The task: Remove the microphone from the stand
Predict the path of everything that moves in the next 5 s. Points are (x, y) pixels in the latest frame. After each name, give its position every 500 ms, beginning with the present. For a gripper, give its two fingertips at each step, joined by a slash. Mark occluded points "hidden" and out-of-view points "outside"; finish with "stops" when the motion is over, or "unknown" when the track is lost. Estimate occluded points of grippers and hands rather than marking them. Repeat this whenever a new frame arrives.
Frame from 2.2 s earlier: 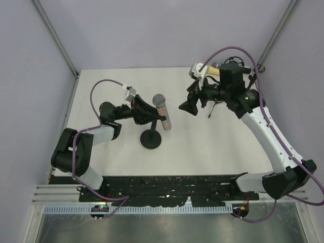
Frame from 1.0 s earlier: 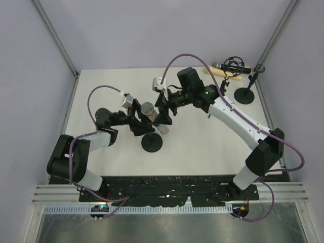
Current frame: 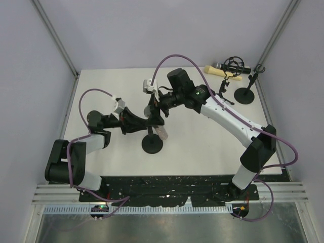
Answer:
glittery microphone with silver head: (156, 123) (195, 133) (202, 138) (202, 138) (202, 138) (202, 137) (200, 117) (192, 125) (191, 127) (190, 129) (191, 123)
robot's left gripper: (147, 124)/(147, 126) (147, 124)/(147, 129) (147, 124)/(147, 129) (146, 119)/(146, 134) (144, 113)/(144, 131) (142, 103)/(143, 122) (151, 100)/(155, 123) (168, 104)/(167, 128) (177, 114)/(173, 137) (178, 122)/(176, 131) (175, 120)/(174, 130)
robot's right gripper: (146, 124)/(146, 110) (148, 122)/(150, 107) (198, 125)/(202, 108) (211, 143)/(213, 127) (209, 140)/(211, 126) (210, 143)/(211, 135) (208, 128)/(208, 120) (202, 132)/(202, 124) (200, 135)/(200, 127) (199, 137)/(199, 128) (208, 118)/(216, 96)

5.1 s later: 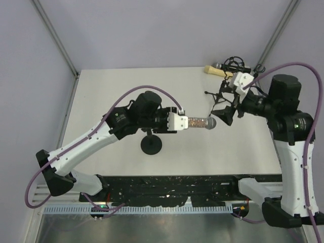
glittery microphone with silver head: (191, 123) (178, 79) (181, 74) (178, 68) (177, 68) (174, 55) hidden (193, 71) (201, 70) (200, 72) (199, 74)
robot's left gripper: (173, 117)/(173, 127) (165, 87)/(168, 93) (171, 90)/(172, 94) (171, 88)/(172, 92) (172, 87)/(172, 94) (125, 72)/(131, 76) (114, 82)/(122, 87) (115, 88)/(123, 94) (114, 88)/(123, 94) (114, 88)/(123, 94) (116, 92)/(125, 99)
robot's right gripper: (211, 112)/(221, 91) (202, 91)/(207, 82) (181, 84)/(186, 74) (175, 79)/(176, 69) (168, 72)/(169, 67) (165, 58)/(171, 52) (175, 63)/(180, 57) (190, 72)/(192, 66) (200, 70)/(203, 64) (199, 80)/(203, 69) (192, 72)/(201, 57)

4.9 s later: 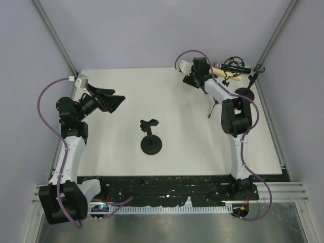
black round-base stand with clip: (151, 138) (151, 138) (151, 138) (151, 130) (165, 103) (179, 88) (184, 86) stops
robot's left gripper: (115, 90)/(124, 96) (125, 101)/(133, 114) (127, 109)/(134, 124) (126, 110)/(133, 126) (125, 111)/(133, 127) (124, 111)/(132, 126) (123, 111)/(132, 125) (109, 108)/(124, 120) (88, 115)/(108, 123) (91, 131)/(110, 138) (92, 131)/(111, 138)
robot's right gripper: (196, 81)/(203, 67) (181, 107)/(185, 88) (157, 142)/(156, 124) (144, 128)/(144, 123) (163, 86)/(165, 84) (176, 78)/(179, 76) (179, 79)/(190, 71) (202, 87)/(217, 73) (233, 118)/(257, 110) (236, 132)/(259, 128) (236, 132)/(259, 128)

